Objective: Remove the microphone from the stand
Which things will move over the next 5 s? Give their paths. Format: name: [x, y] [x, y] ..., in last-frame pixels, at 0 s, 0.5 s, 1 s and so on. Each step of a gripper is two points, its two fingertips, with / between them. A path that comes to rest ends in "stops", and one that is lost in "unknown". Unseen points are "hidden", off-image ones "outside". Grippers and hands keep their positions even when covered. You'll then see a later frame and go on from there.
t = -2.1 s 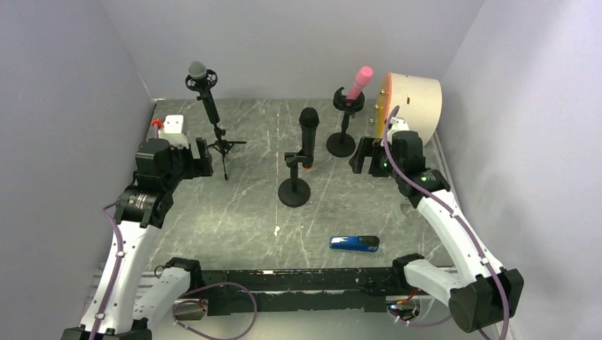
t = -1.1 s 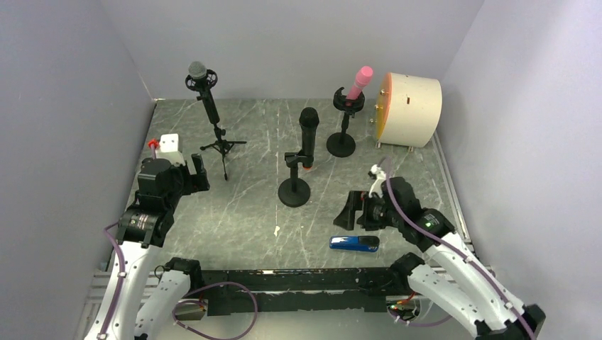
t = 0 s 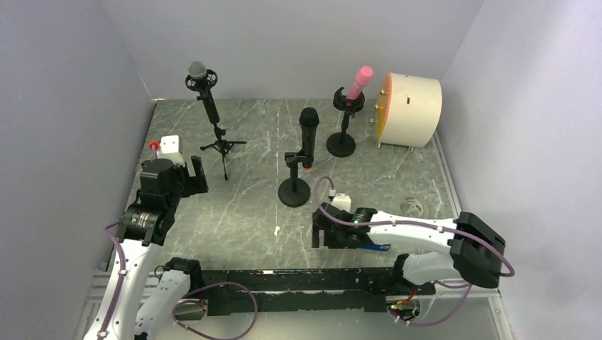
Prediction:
blue stapler: [366, 243] hidden [403, 243] stops
robot's left gripper: [172, 177]/[202, 174] [172, 177]/[202, 174] [193, 175]/[221, 177] [233, 164]/[251, 175] [244, 156]/[261, 171] [231, 139]/[253, 153] [219, 118]/[245, 134] [229, 131]/[252, 144] [265, 151]/[279, 169] [283, 155]/[294, 175] [291, 154]/[296, 162]
robot's right gripper: [315, 242]/[340, 243] [353, 229]/[377, 241] [328, 197]/[348, 200] [318, 182]/[337, 184] [348, 182]/[364, 187] [352, 186]/[366, 191] [349, 185]/[364, 188] [352, 178]/[372, 182] [346, 180]/[362, 182] [343, 183]/[357, 183] [341, 185]/[354, 185]

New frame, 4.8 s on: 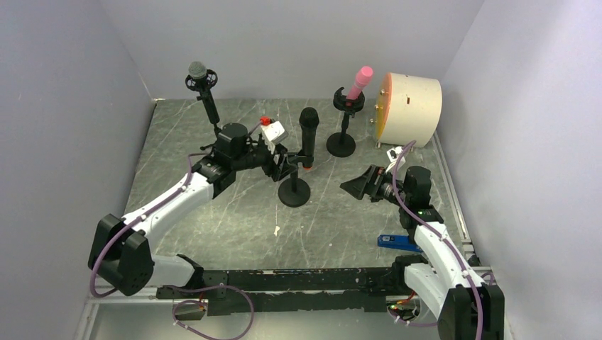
black microphone with orange end: [309, 138] [309, 139] [308, 138] [308, 139] [307, 143] [306, 147] [303, 156] [300, 162] stops
black round-base stand with clip: [294, 182] [294, 182] [294, 183] [293, 183] [293, 185] [293, 188] [289, 196] [287, 203] stops
robot's left gripper: [288, 151]/[298, 168] [291, 154]/[296, 163] [288, 159]/[294, 167] [289, 161]/[294, 168] [287, 163]/[291, 170] [286, 166]/[291, 173] [277, 172]/[287, 187] [272, 181]/[282, 198] [273, 172]/[282, 191] [274, 170]/[282, 188] [276, 175]/[282, 188]
robot's right gripper: [342, 184]/[356, 185] [339, 185]/[352, 185] [327, 189]/[340, 187] [324, 188]/[338, 186] [314, 173]/[330, 164] [293, 155]/[310, 142] [286, 161]/[294, 153] stops

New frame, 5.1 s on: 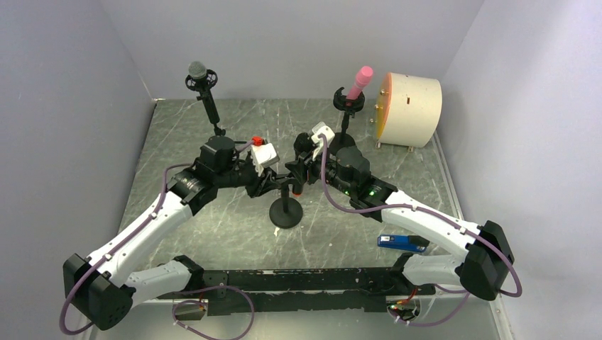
black microphone with orange end: [300, 162] [303, 166] [311, 163] [324, 163] [342, 185] [351, 210] [350, 219] [347, 220] [346, 220] [354, 211] [368, 204]
robot's left gripper: [278, 178]/[280, 184] [278, 177]/[281, 186] [279, 177]/[282, 185] [277, 178]/[280, 187] [267, 176]/[279, 198] [242, 181]/[260, 201] [231, 179]/[252, 196] [227, 179]/[249, 195] stops
robot's right gripper: [286, 164]/[295, 156] [288, 167]/[297, 160] [290, 165]/[300, 159] [312, 158]/[322, 154] [339, 176]/[350, 175] [341, 200]/[351, 200] [341, 210]/[351, 211] [335, 210]/[349, 209] [338, 213]/[352, 212] [344, 206]/[354, 206] [368, 198]/[379, 199]

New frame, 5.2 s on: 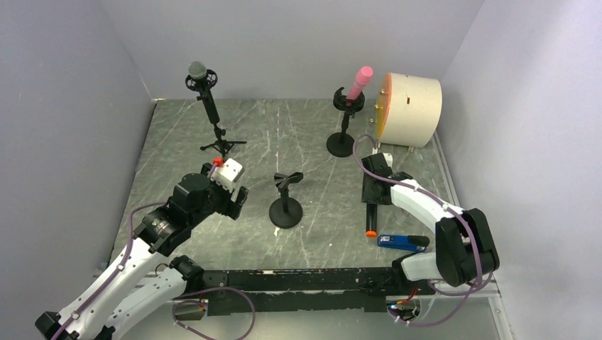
black microphone with orange end: [372, 203] [373, 214] [375, 221] stops
black round-base stand with clip: [287, 203] [287, 203] [287, 203] [287, 203] [287, 203] [287, 203] [284, 198] [288, 169] [284, 150] stops
robot's left gripper: [224, 181]/[246, 197] [225, 182]/[246, 197] [225, 182]/[246, 197] [221, 180]/[244, 195] [212, 178]/[237, 191] stops
robot's right gripper: [368, 199]/[379, 200] [369, 210]/[379, 212] [370, 216]/[385, 218] [335, 186]/[356, 188] [285, 212]/[304, 198] [277, 197]/[291, 186] [277, 186]/[281, 183] [283, 153]/[289, 150] [280, 137]/[285, 135] [276, 141]/[295, 133] [299, 149]/[320, 143]

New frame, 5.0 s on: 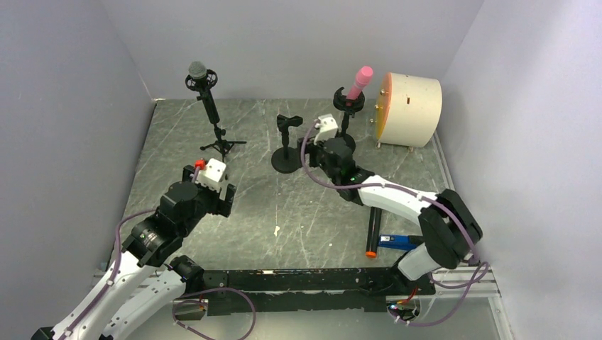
pink microphone: [359, 84] [359, 84] [359, 84] [359, 83] [358, 82] [355, 84] [352, 99] [332, 125] [317, 142] stops
black round-base stand with shock mount: [344, 124] [344, 124] [344, 124] [344, 124] [344, 124] [343, 127] [337, 142] [320, 168] [310, 183] stops
robot's right gripper: [296, 148]/[318, 142] [344, 146]/[363, 150] [342, 132]/[359, 135] [339, 128]/[350, 128] [340, 128]/[347, 127] [337, 120]/[345, 119] [331, 137]/[338, 136] [309, 170]/[316, 167] [300, 184]/[313, 177] [312, 179]/[333, 172] [312, 162]/[335, 155]

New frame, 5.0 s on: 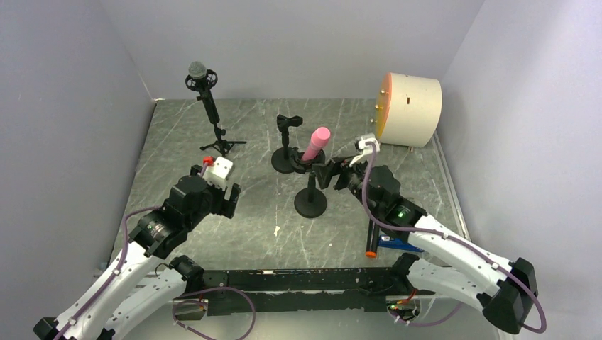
pink microphone: [316, 145] [316, 145] [315, 145] [314, 145] [314, 144] [315, 143] [316, 144] [330, 137] [341, 150] [350, 176] [356, 198]
robot's left gripper: [213, 183]/[238, 195] [216, 184]/[240, 197] [216, 185]/[240, 197] [218, 184]/[242, 198] [274, 179]/[289, 196] [312, 181]/[325, 198] [314, 180]/[319, 184] [314, 181]/[318, 185] [314, 182]/[318, 186] [307, 182]/[320, 196] [304, 183]/[319, 199]
robot's right gripper: [314, 164]/[336, 158] [300, 148]/[323, 141] [303, 143]/[317, 138] [303, 143]/[317, 138] [303, 143]/[317, 138] [303, 142]/[317, 138] [304, 142]/[318, 138] [311, 136]/[326, 131] [334, 133]/[350, 128] [361, 157]/[376, 157] [345, 188]/[358, 188]

